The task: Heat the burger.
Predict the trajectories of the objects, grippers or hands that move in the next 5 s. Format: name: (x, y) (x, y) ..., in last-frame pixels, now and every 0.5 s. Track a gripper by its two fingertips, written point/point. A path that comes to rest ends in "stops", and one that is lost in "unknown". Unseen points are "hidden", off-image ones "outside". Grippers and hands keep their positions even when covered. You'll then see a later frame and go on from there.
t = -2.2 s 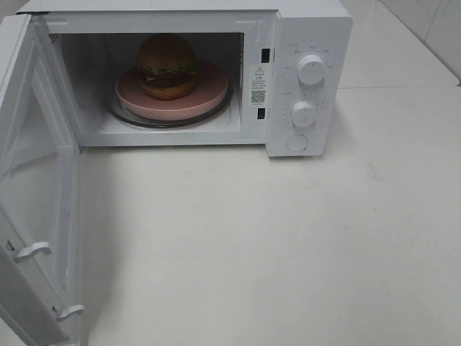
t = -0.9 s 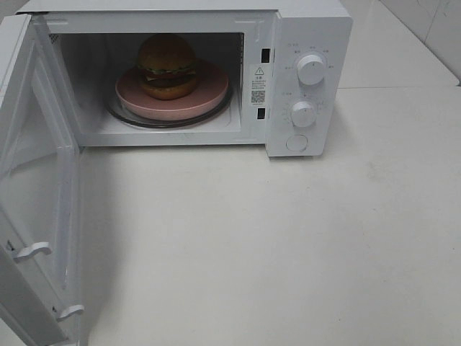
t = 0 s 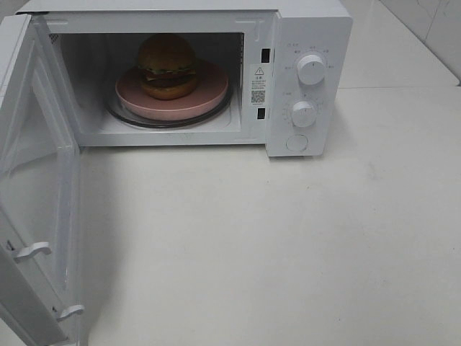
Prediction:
white microwave door: (35, 186) (35, 186) (35, 186) (35, 186) (35, 186) (40, 185) (50, 180) (116, 142) (149, 104) (151, 93) (151, 92)
left gripper: outside outside outside outside outside outside outside (75, 115)/(11, 114) (119, 105)/(57, 98) (173, 83)/(125, 75) (200, 76)/(156, 69)

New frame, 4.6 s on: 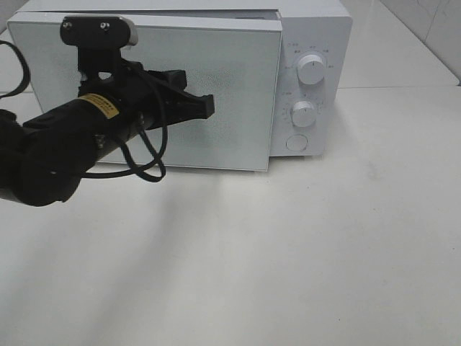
left gripper: (184, 78)/(138, 71) (204, 76)/(160, 69) (225, 73)/(183, 67) (239, 83)/(196, 75) (230, 139)/(172, 124) (221, 195)/(149, 174) (123, 185)/(68, 169) (23, 149)/(0, 137) outside outside outside

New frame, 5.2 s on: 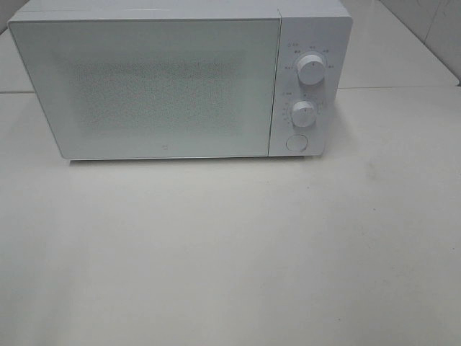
right gripper: outside outside outside outside outside outside outside (363, 98)/(426, 99) (317, 121)/(379, 124) (303, 121)/(359, 124) (293, 116)/(345, 118)

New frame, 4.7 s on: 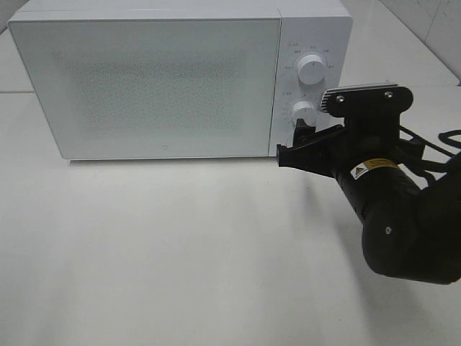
right gripper: (299, 123)/(353, 125) (290, 111)/(340, 114) (281, 108)/(328, 110) (284, 109)/(323, 110) (289, 111)/(317, 111) (295, 105)/(313, 122) (303, 102)/(303, 126) (304, 102)/(302, 126) (302, 107)/(300, 139) (299, 112)/(299, 152) (295, 127)/(297, 174)

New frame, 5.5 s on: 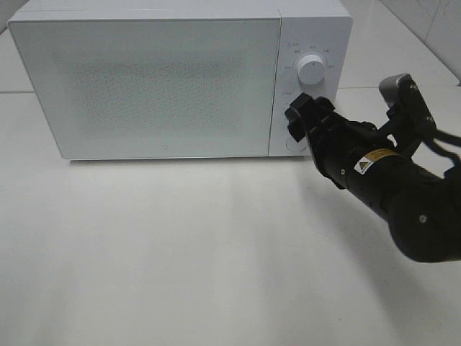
right gripper: (292, 128)/(321, 157) (317, 146)/(317, 183) (356, 166)/(378, 215) (451, 232)/(460, 263) outside outside outside outside outside (434, 76)/(460, 82) (393, 92)/(456, 89)

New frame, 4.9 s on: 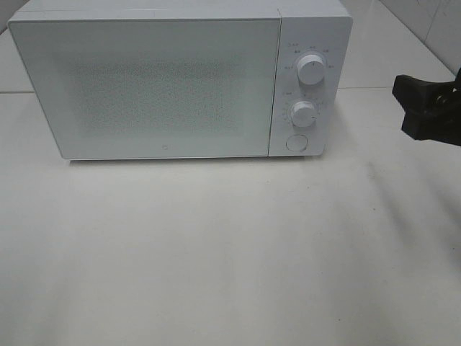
right gripper: (398, 84)/(460, 81) (372, 125)/(435, 124) (308, 147)/(367, 147) (318, 144)/(352, 160) (329, 146)/(344, 166) (330, 151)/(334, 165) (318, 151)/(320, 161) (306, 150)/(307, 158) (298, 144)/(299, 150) (297, 142)/(297, 148) (296, 140)/(297, 145)

